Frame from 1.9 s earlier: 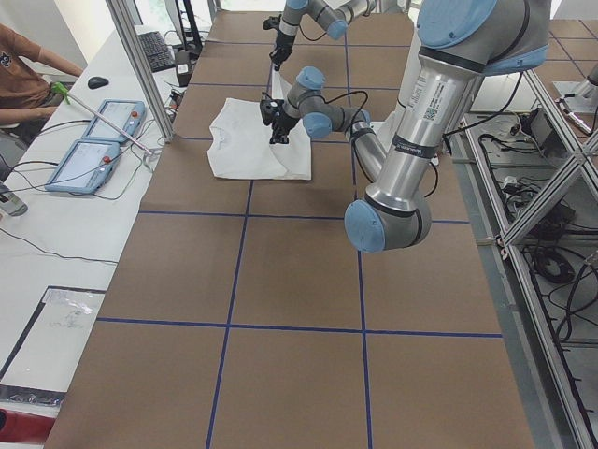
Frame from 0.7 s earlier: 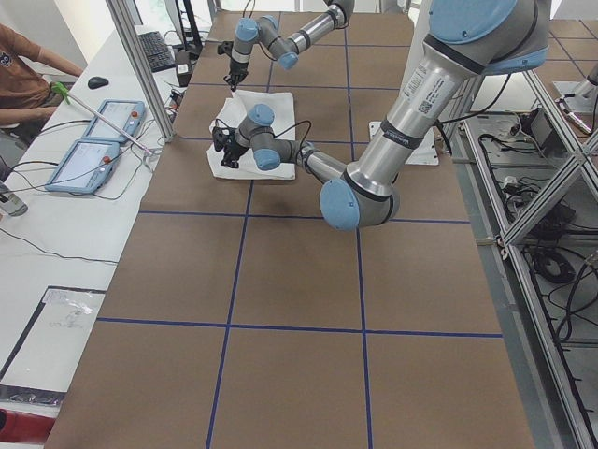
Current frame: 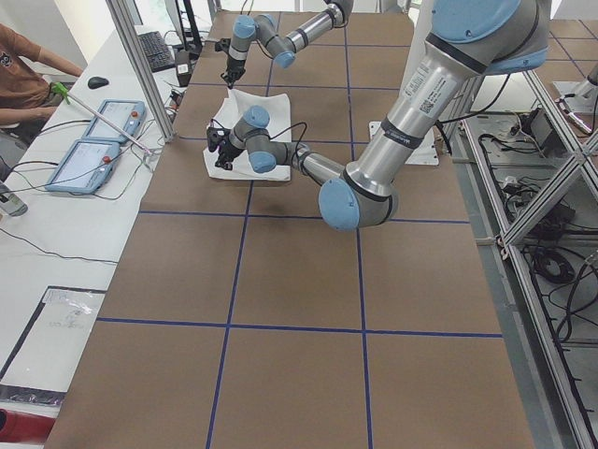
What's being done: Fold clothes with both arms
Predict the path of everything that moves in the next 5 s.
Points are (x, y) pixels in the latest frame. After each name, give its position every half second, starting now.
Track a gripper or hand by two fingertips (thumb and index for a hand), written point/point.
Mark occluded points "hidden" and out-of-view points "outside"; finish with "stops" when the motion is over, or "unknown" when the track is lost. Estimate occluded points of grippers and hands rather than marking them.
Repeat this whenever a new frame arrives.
white garment: (250, 137) (249, 139) (247, 141) (247, 141) (247, 141) (248, 141) (249, 140) (257, 136) (279, 128) (301, 120) (316, 114)
robot's left gripper: (217, 166)/(217, 166) (212, 167)/(212, 167) (212, 175)/(211, 167) (212, 177)/(211, 168) (213, 172)/(213, 162) (214, 172)/(213, 162) (214, 172)/(214, 162) (217, 166)/(216, 156) (239, 150)/(239, 137) (277, 144)/(273, 122) (313, 150)/(305, 130)
robot's right gripper: (231, 89)/(231, 88) (231, 89)/(231, 88) (226, 88)/(232, 86) (248, 87)/(257, 84) (271, 94)/(282, 91) (279, 102)/(290, 98) (285, 103)/(288, 102) (300, 94)/(300, 94) (346, 87)/(346, 87) (381, 88)/(383, 86) (339, 87)/(350, 81)

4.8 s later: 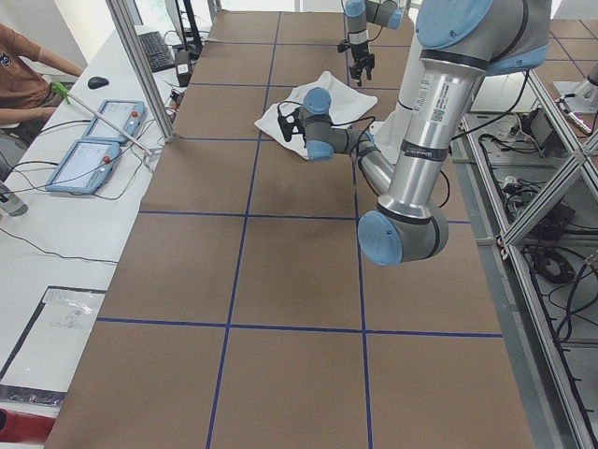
white garment: (316, 114) (316, 114) (316, 114) (316, 114) (300, 123) (283, 133) (272, 139) stops
robot's left gripper: (304, 146)/(297, 125) (319, 154)/(310, 135) (314, 157)/(307, 141) (310, 158)/(304, 146) (289, 155)/(289, 154) (236, 155)/(236, 155) (207, 146)/(207, 145) (209, 146)/(208, 135) (220, 151)/(220, 137) (223, 154)/(223, 139) (224, 155)/(223, 141)
robot's right gripper: (362, 87)/(370, 82) (299, 75)/(311, 71) (287, 69)/(299, 65) (287, 70)/(298, 66) (287, 71)/(298, 67) (287, 71)/(298, 67) (286, 74)/(297, 70) (290, 85)/(301, 81) (305, 103)/(313, 98) (314, 114)/(315, 108) (316, 118)/(314, 112)

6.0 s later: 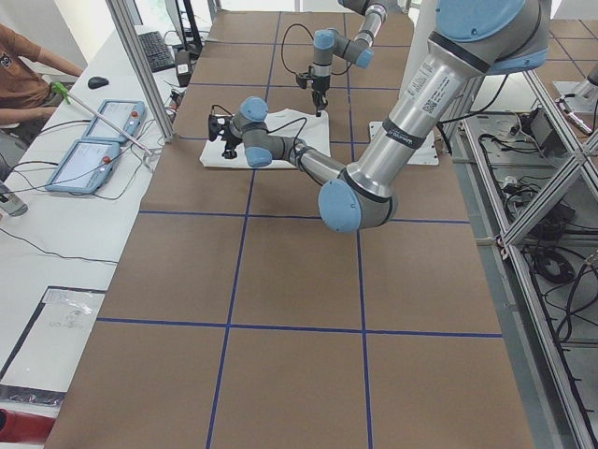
hand on the right: (82, 77)/(88, 78) (82, 77)/(88, 78) (82, 77)/(88, 78) (81, 78)/(87, 79) (77, 82)/(83, 83) (73, 86)/(78, 88) (69, 90)/(75, 92) stops
robot's left gripper: (224, 155)/(224, 141) (225, 152)/(224, 137) (227, 149)/(226, 134) (227, 149)/(226, 133) (231, 151)/(230, 136) (232, 152)/(231, 137) (232, 151)/(232, 135) (232, 151)/(232, 135) (233, 151)/(232, 135) (233, 150)/(232, 134) (262, 149)/(258, 133)
robot's right gripper: (318, 117)/(318, 117) (320, 111)/(320, 111) (323, 107)/(322, 107) (324, 109)/(324, 104) (313, 107)/(325, 102) (315, 114)/(330, 110) (314, 118)/(329, 114) (314, 119)/(329, 115) (318, 120)/(324, 118) stops

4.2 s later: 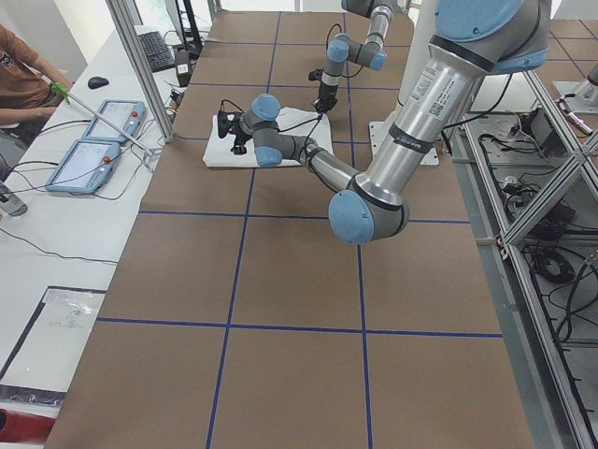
white garment: (271, 138) (272, 138) (272, 138) (273, 138) (273, 138) (273, 138) (276, 137) (281, 136) (295, 134) (296, 135) (290, 136)
robot's left gripper: (233, 151)/(232, 135) (235, 150)/(233, 134) (278, 148)/(274, 133) (320, 160)/(314, 147) (331, 165)/(325, 153) (336, 164)/(332, 157) (335, 158)/(335, 157) (341, 149)/(341, 148) (359, 129)/(359, 129) (342, 112)/(341, 111) (298, 119)/(298, 119)
robot's right gripper: (320, 120)/(322, 119) (321, 119)/(321, 119) (323, 114)/(323, 114) (325, 112)/(325, 112) (325, 112)/(326, 112) (325, 112)/(326, 112) (325, 112)/(326, 112) (336, 111)/(337, 111) (355, 105)/(355, 105) (341, 93)/(342, 92) (303, 94)/(304, 94)

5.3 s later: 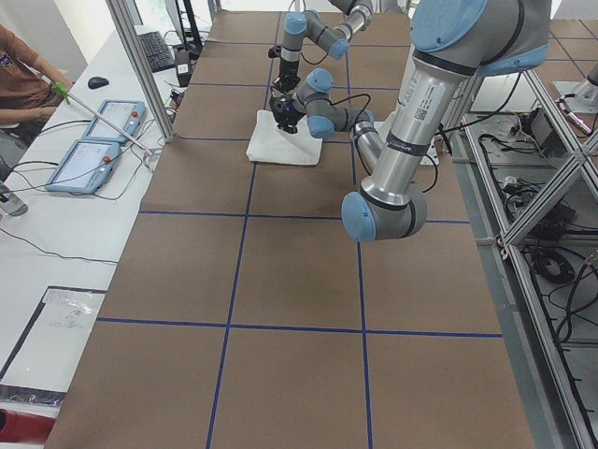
hand on the left: (58, 106)/(64, 109) (58, 106)/(64, 109) (57, 103)/(64, 105) (55, 93)/(62, 96) (52, 83)/(58, 89) (49, 81)/(55, 87) (48, 86)/(54, 91) (50, 97)/(55, 102) (51, 109)/(57, 113) (48, 97)/(55, 102) (50, 86)/(59, 96)
hand on the right: (69, 90)/(75, 92) (69, 90)/(75, 92) (68, 90)/(74, 92) (63, 89)/(69, 93) (58, 87)/(64, 93) (55, 86)/(62, 92) (56, 86)/(63, 92) (61, 87)/(67, 92) (66, 88)/(71, 92) stops
robot's left gripper: (280, 128)/(280, 128) (250, 147)/(249, 142) (241, 154)/(239, 136) (236, 167)/(241, 149) (228, 219)/(241, 202) (223, 259)/(241, 235) (236, 288)/(251, 260) (237, 299)/(252, 271) (244, 308)/(257, 278) (251, 302)/(262, 272) (255, 304)/(265, 274)
robot's right gripper: (285, 99)/(286, 99) (252, 109)/(258, 106) (241, 92)/(254, 85) (255, 60)/(263, 53) (274, 30)/(276, 23) (289, 15)/(289, 7) (296, 13)/(296, 5) (297, 16)/(296, 8) stops

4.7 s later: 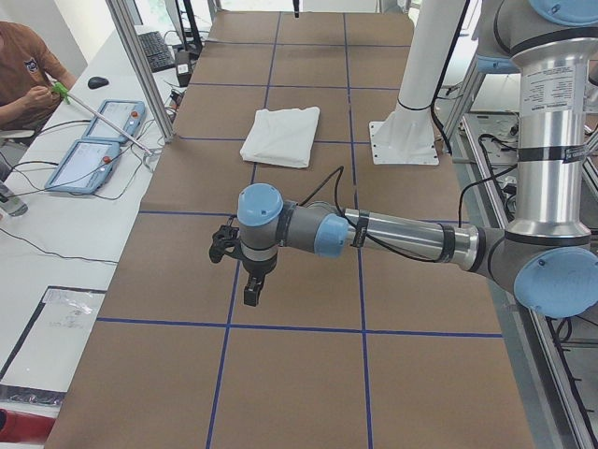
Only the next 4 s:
hand on the left: (47, 88)/(53, 94) (53, 86)/(62, 97) (58, 83)/(71, 101) (56, 83)/(69, 100) (53, 83)/(67, 100) stops

